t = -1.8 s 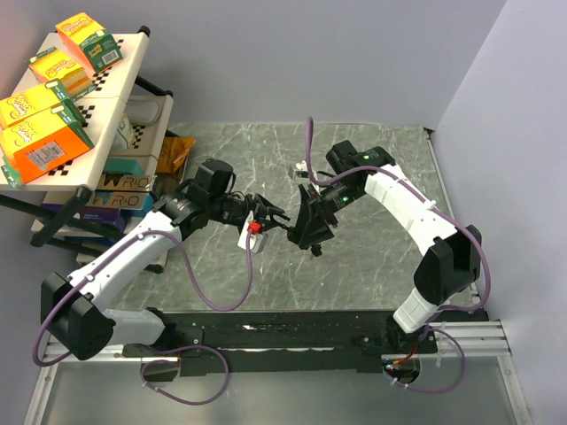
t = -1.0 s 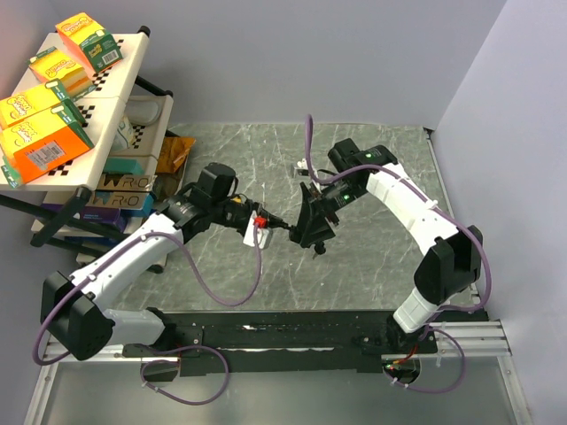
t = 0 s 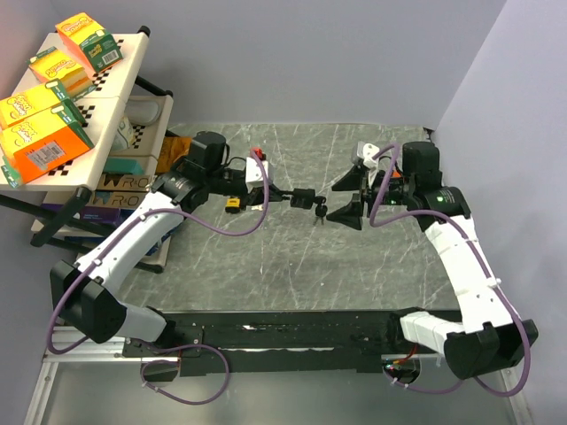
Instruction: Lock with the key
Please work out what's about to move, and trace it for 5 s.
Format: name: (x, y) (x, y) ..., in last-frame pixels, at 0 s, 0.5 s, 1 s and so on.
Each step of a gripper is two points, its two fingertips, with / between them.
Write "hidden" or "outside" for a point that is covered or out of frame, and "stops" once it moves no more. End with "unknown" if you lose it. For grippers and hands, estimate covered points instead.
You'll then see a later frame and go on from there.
robot's left gripper: (283, 196)/(283, 198) (283, 201)/(283, 203) (283, 205)/(283, 207) (285, 201)/(285, 203) (282, 197)/(281, 199) (281, 195)/(281, 197) (277, 193)/(276, 203) (267, 189)/(267, 202) (274, 202)/(274, 202) stops
robot's right gripper: (327, 216)/(332, 188) (314, 225)/(316, 196) (303, 225)/(303, 202) (295, 220)/(296, 203) (291, 211)/(291, 199) (290, 207)/(290, 197) stops

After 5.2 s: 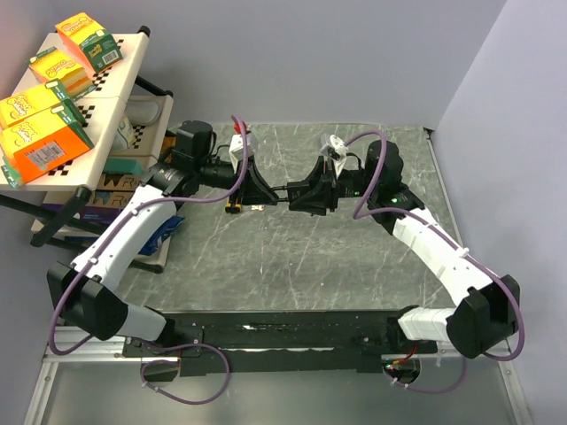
black padlock: (289, 192) (289, 188) (289, 188) (292, 205) (291, 209) (289, 208) (289, 209) (287, 209) (277, 205) (275, 204) (272, 204)
black padlock's key bunch: hidden hidden hidden (322, 230) (316, 223) (311, 216) (312, 220) (312, 218) (325, 210) (308, 216) (306, 220)
robot's left gripper: (280, 201)/(280, 201) (281, 198)/(281, 198) (281, 198)/(281, 198) (280, 210)/(280, 210) (276, 213)/(276, 214) (274, 212)/(273, 212) (274, 212)/(274, 212) (271, 211)/(271, 212) (263, 208)/(263, 209) (261, 209)/(261, 209) (258, 210)/(258, 210)
robot's right gripper: (286, 206)/(285, 197) (282, 202)/(281, 193) (283, 202)/(282, 192) (290, 226)/(289, 203) (305, 223)/(306, 203) (309, 221)/(310, 209) (308, 214)/(308, 210) (312, 210)/(312, 210) (327, 203)/(327, 203) (308, 209)/(308, 209) (307, 212)/(307, 212)

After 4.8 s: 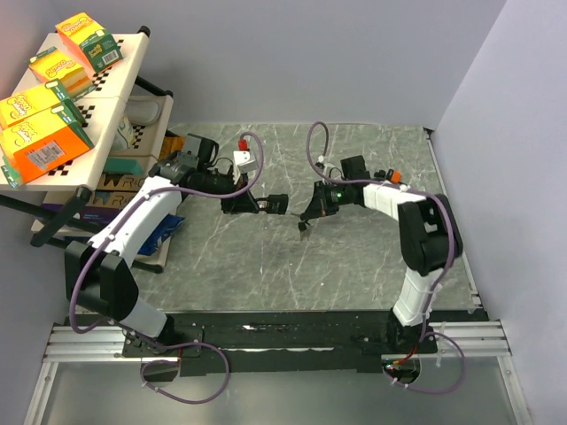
black padlock: (273, 204) (271, 205) (271, 206) (272, 206) (277, 207) (285, 214) (286, 220) hidden (291, 200) (291, 204) (288, 204)
black padlock's key bunch: (303, 224) (309, 214) (312, 209) (312, 207) (313, 206) hidden hidden hidden (313, 206) stops
robot's left gripper: (259, 209)/(259, 210) (257, 210)/(257, 210) (257, 211)/(258, 212) (257, 214)/(257, 214) (265, 208)/(265, 208) (273, 221)/(274, 221) (274, 225)/(274, 225) (271, 224)/(271, 224) (250, 190)/(263, 207) (219, 157)/(245, 177) (211, 153)/(239, 168)
robot's right gripper: (304, 217)/(304, 217) (310, 204)/(310, 204) (315, 201)/(315, 201) (314, 196)/(328, 196) (310, 192)/(325, 171) (284, 232)/(289, 200) (281, 230)/(284, 204) (279, 229)/(281, 208) (288, 215)/(296, 199) (281, 204)/(296, 199) (279, 202)/(295, 201)

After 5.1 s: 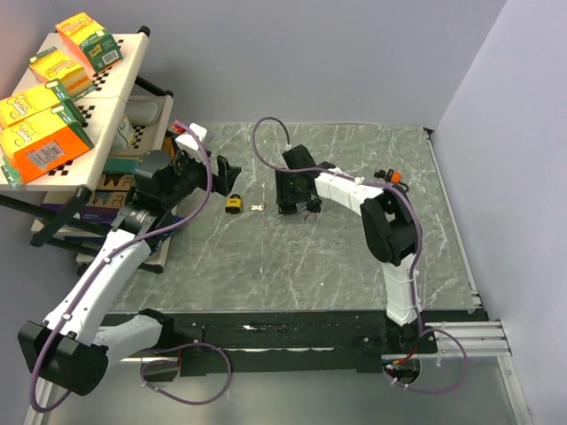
orange padlock: (397, 180) (397, 180) (397, 180) hidden (397, 180) (397, 180) (397, 180) (391, 181) (379, 197) (369, 213) (361, 213)
orange padlock's key bunch: (380, 175) (380, 175) (380, 175) hidden (380, 175) (380, 175) (379, 176) (374, 179) (361, 196) (349, 213) (343, 214)
robot's left gripper: (211, 153)/(239, 167) (211, 155)/(240, 168) (211, 156)/(240, 169) (227, 151)/(252, 168) (240, 159)/(260, 176) (243, 161)/(263, 177) (242, 161)/(262, 177) (242, 162)/(262, 178) (241, 160)/(261, 177) (239, 160)/(260, 177) (239, 164)/(259, 181)
robot's right gripper: (278, 202)/(294, 202) (281, 206)/(297, 205) (283, 205)/(300, 204) (281, 188)/(305, 187) (364, 154)/(385, 154) (383, 171)/(404, 169) (383, 178)/(403, 177) (385, 181)/(394, 178) (366, 205)/(376, 201) (357, 217)/(369, 210) (352, 216)/(362, 211)

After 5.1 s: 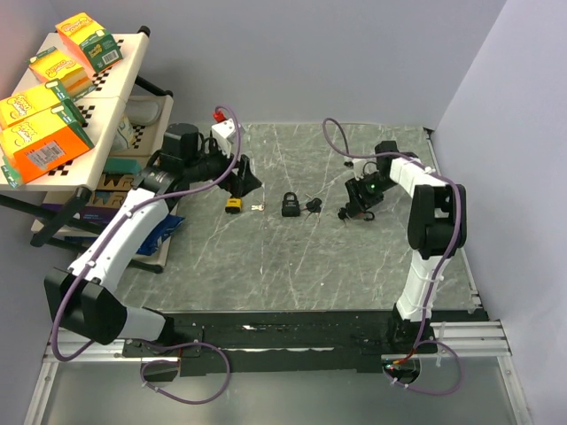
orange padlock: (361, 213) (343, 183) (336, 166) (333, 164) (331, 165) (330, 164) (322, 184) (313, 206) (308, 222) (311, 225) (310, 227)
orange padlock's key bunch: (343, 214) (329, 184) (327, 158) (329, 144) (327, 144) (329, 143) (330, 168) (330, 196) (327, 213) (326, 212) hidden
robot's left gripper: (241, 165)/(261, 183) (254, 158)/(269, 181) (281, 159)/(297, 182) (307, 176)/(326, 190) (321, 169)/(335, 177) (328, 176)/(328, 176) (304, 182)/(304, 182) (304, 212)/(304, 212) (298, 231)/(298, 231) stops
robot's right gripper: (351, 216)/(360, 210) (336, 188)/(342, 182) (331, 157)/(336, 159) (329, 151)/(333, 161) (326, 153)/(330, 164) (326, 152)/(330, 164) (357, 158)/(370, 167) (344, 215)/(355, 179) (332, 240)/(326, 205) (322, 234)/(311, 209) (321, 230)/(313, 216)

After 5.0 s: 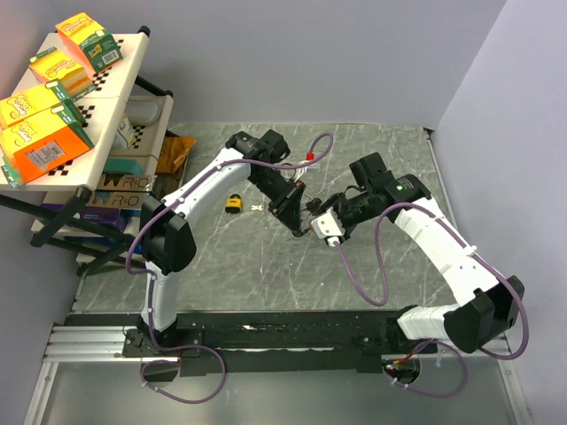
orange padlock: (310, 227) (310, 229) (308, 216) (304, 213) (300, 216) (300, 216) (299, 213) stops
robot's left gripper: (301, 234)/(301, 234) (298, 231)/(301, 235) (259, 177)/(267, 197) (279, 193)/(282, 223) (287, 209)/(286, 222) (288, 214)/(288, 218) (285, 212)/(285, 212) (286, 212)/(286, 213) (287, 214)/(287, 214) (292, 215)/(292, 216) (294, 217)/(294, 217)
robot's right gripper: (321, 230)/(313, 216) (318, 229)/(316, 226) (321, 216)/(319, 209) (310, 213)/(310, 207) (306, 220)/(306, 213) (305, 221)/(305, 214) (308, 226)/(309, 203) (306, 224)/(305, 204) (303, 220)/(303, 211) stops

